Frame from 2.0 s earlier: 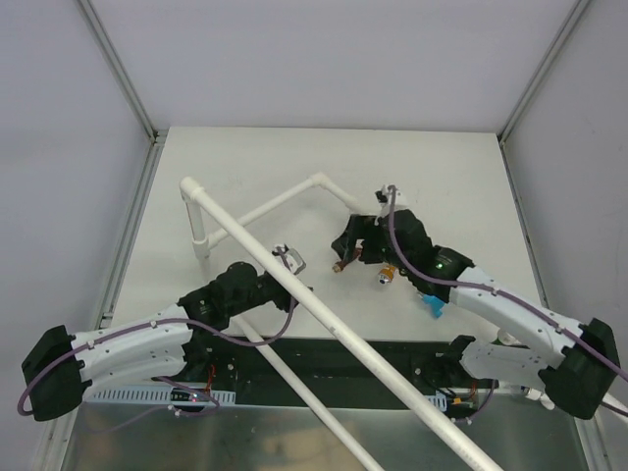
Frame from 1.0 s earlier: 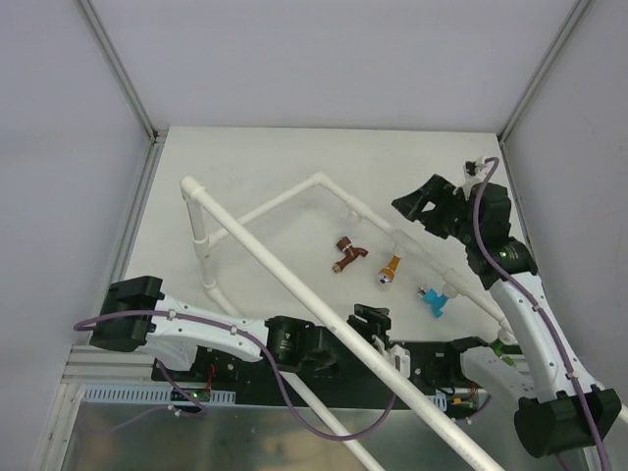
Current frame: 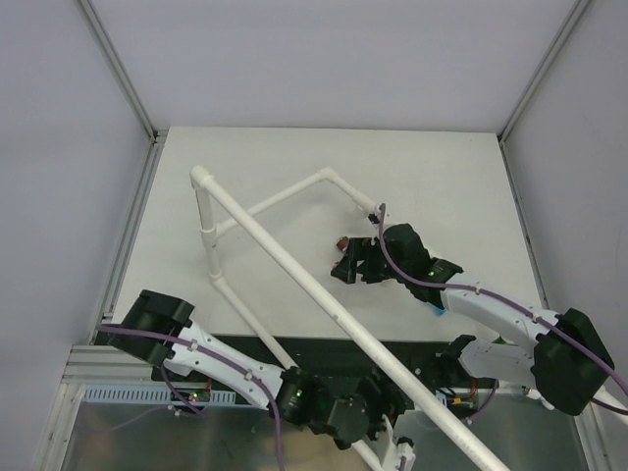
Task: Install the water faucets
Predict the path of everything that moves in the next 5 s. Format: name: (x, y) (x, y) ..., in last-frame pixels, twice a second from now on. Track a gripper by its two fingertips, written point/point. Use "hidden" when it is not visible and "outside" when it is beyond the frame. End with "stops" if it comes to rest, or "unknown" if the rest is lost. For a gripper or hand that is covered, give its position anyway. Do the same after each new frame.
white pipe frame with faucets: (379, 327) (379, 327) (379, 327) (379, 326) (379, 326) (379, 326) (379, 326) (377, 319) (359, 295) (340, 284) (339, 287)
robot's left gripper: (405, 377)/(398, 398) (395, 351)/(391, 372) (397, 330)/(395, 356) (384, 323)/(382, 349) (372, 323)/(371, 349) (374, 298)/(375, 321) (359, 310)/(360, 333) (349, 309)/(351, 332) (335, 301)/(339, 324) (327, 294)/(333, 316) (326, 295)/(332, 318)
robot's right gripper: (332, 272)/(355, 269) (338, 243)/(364, 240) (327, 305)/(350, 296) (330, 299)/(353, 293) (322, 245)/(348, 242) (402, 192)/(433, 199) (386, 236)/(418, 227) (385, 226)/(399, 216) (350, 191)/(356, 185) (308, 182)/(324, 167) (286, 190)/(304, 172)

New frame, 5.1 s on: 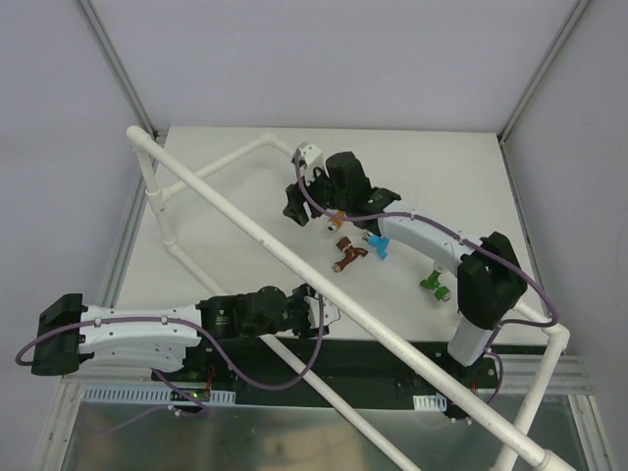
white pipe frame with faucets: (339, 287) (339, 287) (339, 287) (339, 287) (339, 287) (339, 287) (339, 287) (340, 287) (342, 285) (348, 274) (356, 271)
robot's left gripper: (328, 296)/(333, 319) (338, 308)/(338, 333) (344, 317)/(343, 340) (354, 317)/(352, 340) (366, 354)/(359, 372) (404, 379)/(391, 395) (418, 379)/(405, 395) (427, 389)/(410, 404) (444, 343)/(427, 362) (455, 313)/(449, 322) (464, 300)/(458, 308)
robot's right gripper: (285, 211)/(301, 194) (284, 269)/(301, 256) (285, 217)/(304, 210) (312, 221)/(331, 217) (311, 248)/(328, 243) (310, 254)/(328, 250) (311, 256)/(329, 252) (311, 257)/(329, 253) (309, 265)/(326, 261) (302, 278)/(319, 271) (299, 282)/(316, 276)

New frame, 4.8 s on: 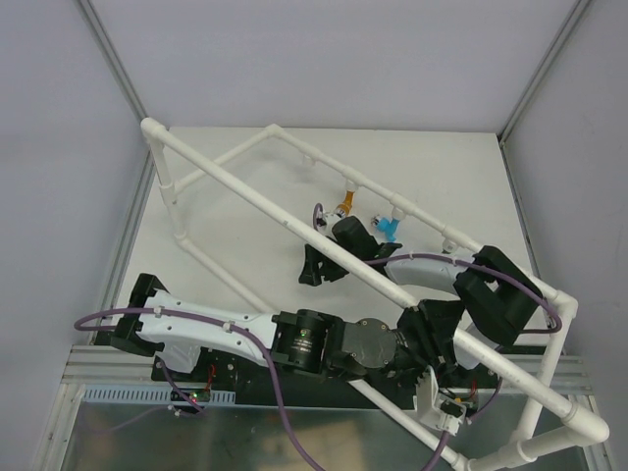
white pipe frame with faucets: (353, 272) (361, 270) (365, 259) (361, 252) (357, 250) (354, 249) (335, 247) (334, 245) (330, 247) (325, 252) (315, 246)
robot's left gripper: (463, 302)/(457, 310) (480, 292)/(472, 301) (473, 189)/(471, 203) (425, 132)/(427, 149) (396, 122)/(399, 139) (355, 105)/(362, 124) (317, 103)/(325, 121) (317, 102)/(325, 120) (318, 109)/(326, 127) (324, 116)/(330, 133) (282, 110)/(291, 128)
robot's right gripper: (300, 280)/(317, 273) (294, 282)/(312, 275) (290, 279)/(309, 271) (283, 249)/(305, 239) (286, 245)/(308, 235) (299, 226)/(323, 222) (325, 198)/(351, 202) (335, 177)/(356, 192) (338, 177)/(355, 196) (342, 174)/(355, 190) (338, 154)/(355, 167)

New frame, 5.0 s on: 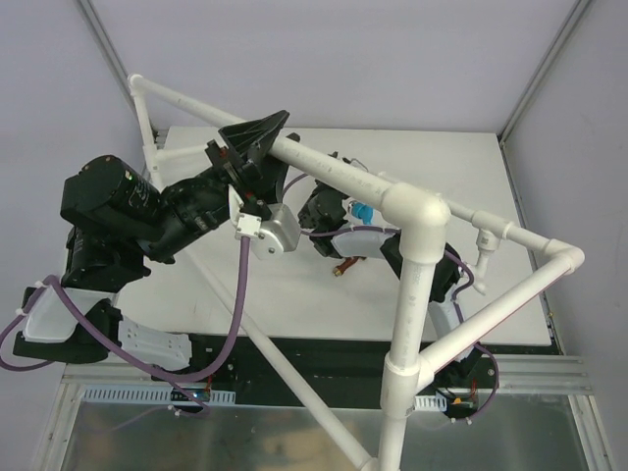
white pipe frame with faucets: (314, 245) (310, 232) (305, 242) (309, 251) (307, 251) (295, 250) (290, 245) (286, 241) (280, 236) (279, 229) (269, 238)
robot's left gripper: (282, 110)/(292, 127) (244, 78)/(259, 96) (255, 92)/(267, 109) (272, 97)/(284, 114) (282, 100)/(294, 117) (275, 104)/(286, 119) (279, 111)/(289, 127) (276, 107)/(286, 122) (241, 96)/(254, 111) (234, 87)/(247, 102) (234, 94)/(247, 109)
robot's right gripper: (339, 153)/(355, 166) (343, 143)/(362, 151) (333, 177)/(352, 178) (330, 203)/(348, 203) (320, 245)/(341, 238) (322, 279)/(344, 265) (342, 307)/(365, 295) (365, 285)/(393, 285) (399, 247)/(425, 255) (423, 244)/(455, 242) (421, 246)/(452, 241)

